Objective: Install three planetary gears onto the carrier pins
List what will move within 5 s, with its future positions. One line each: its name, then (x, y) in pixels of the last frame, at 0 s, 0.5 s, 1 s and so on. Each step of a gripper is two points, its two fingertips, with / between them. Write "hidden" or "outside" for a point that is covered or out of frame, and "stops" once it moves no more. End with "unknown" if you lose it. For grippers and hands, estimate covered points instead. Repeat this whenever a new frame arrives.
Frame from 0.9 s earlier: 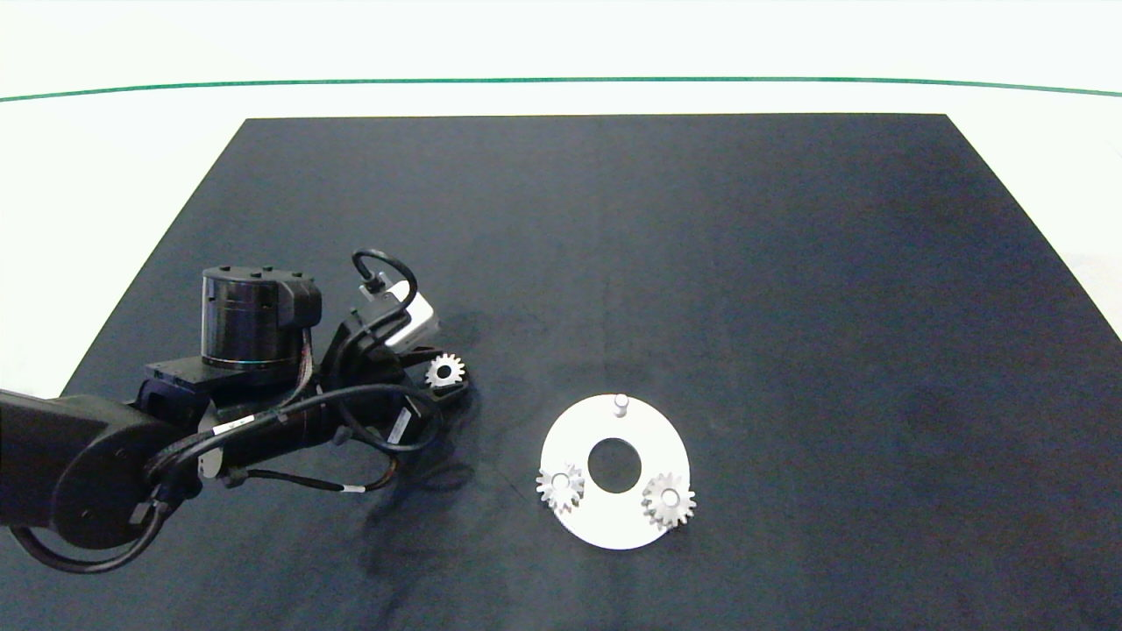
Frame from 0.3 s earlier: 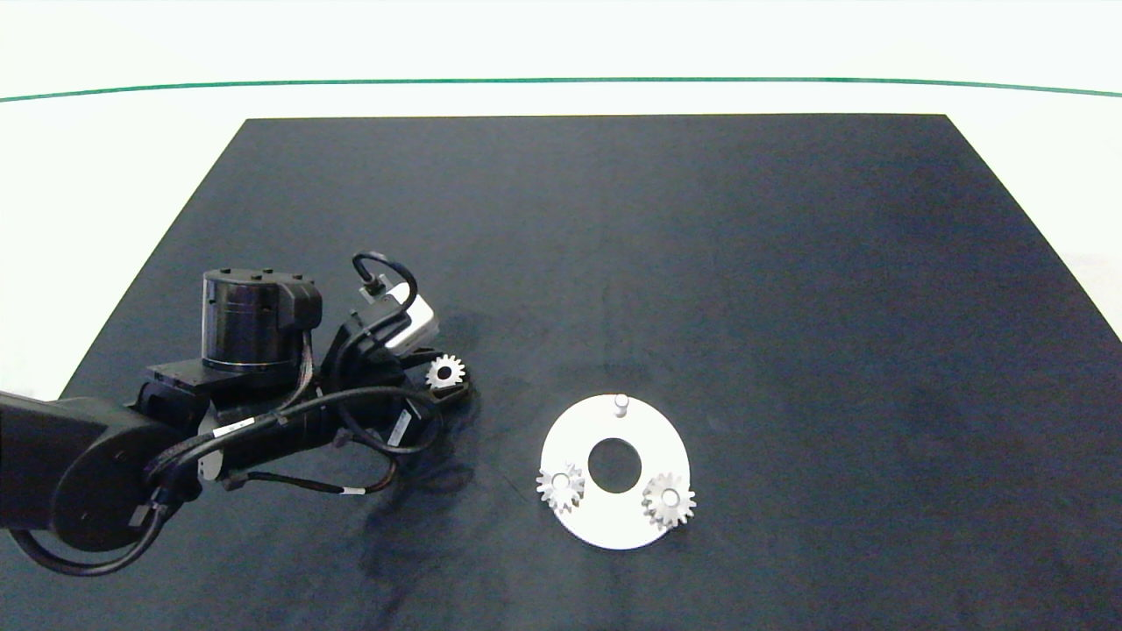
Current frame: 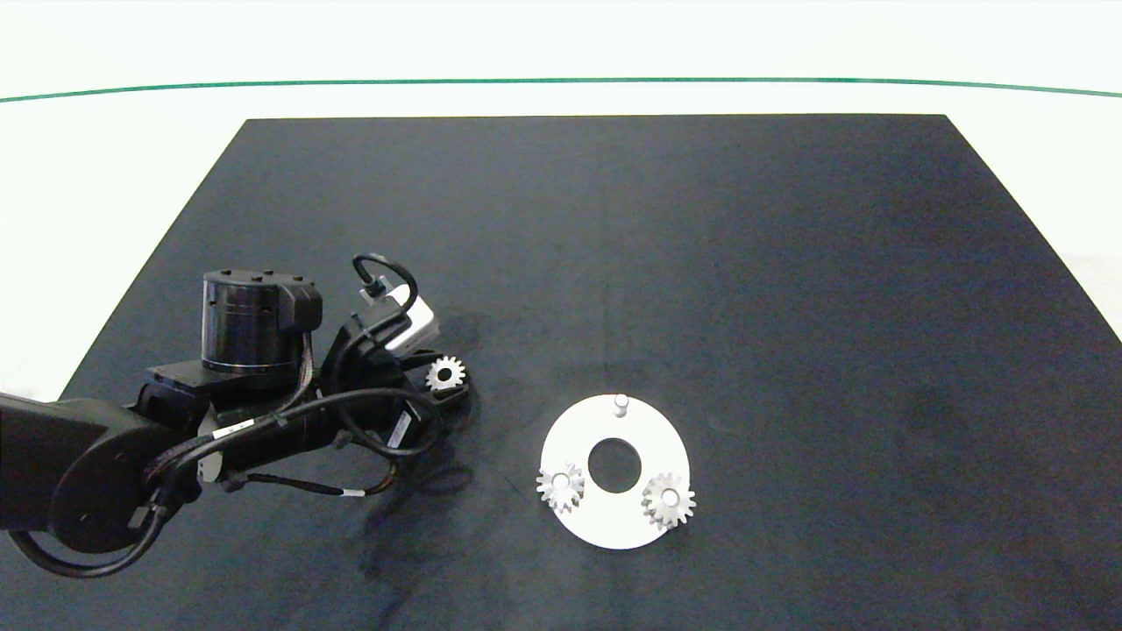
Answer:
small white gear: (445, 375) (447, 382) (466, 377) (509, 376) (586, 384) (632, 390) (643, 397) (638, 400) (630, 399) stops
black robot gripper: (442, 361)/(466, 386) (441, 366)/(469, 394) (459, 361)/(489, 393) (502, 360)/(533, 396) (578, 365)/(611, 405) (622, 372)/(656, 410) (633, 379)/(665, 415) (628, 383)/(659, 417) (620, 383)/(652, 416) stops

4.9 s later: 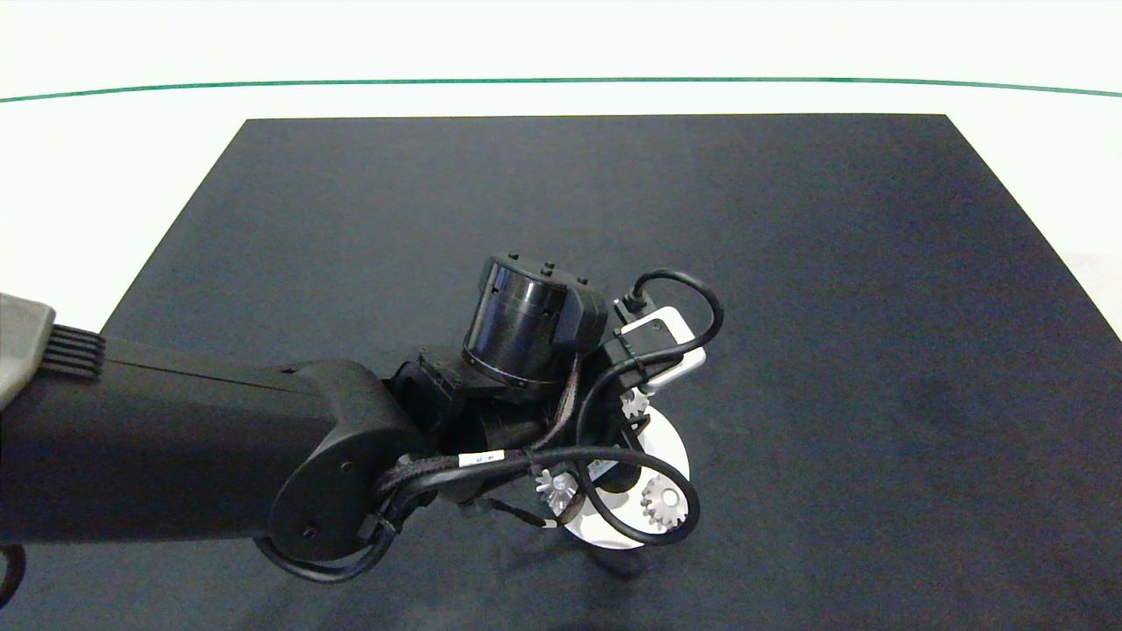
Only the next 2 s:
black robot gripper: (617, 386)/(649, 419) (616, 389)/(647, 420) (611, 386)/(648, 426) (570, 359)/(623, 423) (500, 319)/(558, 391)

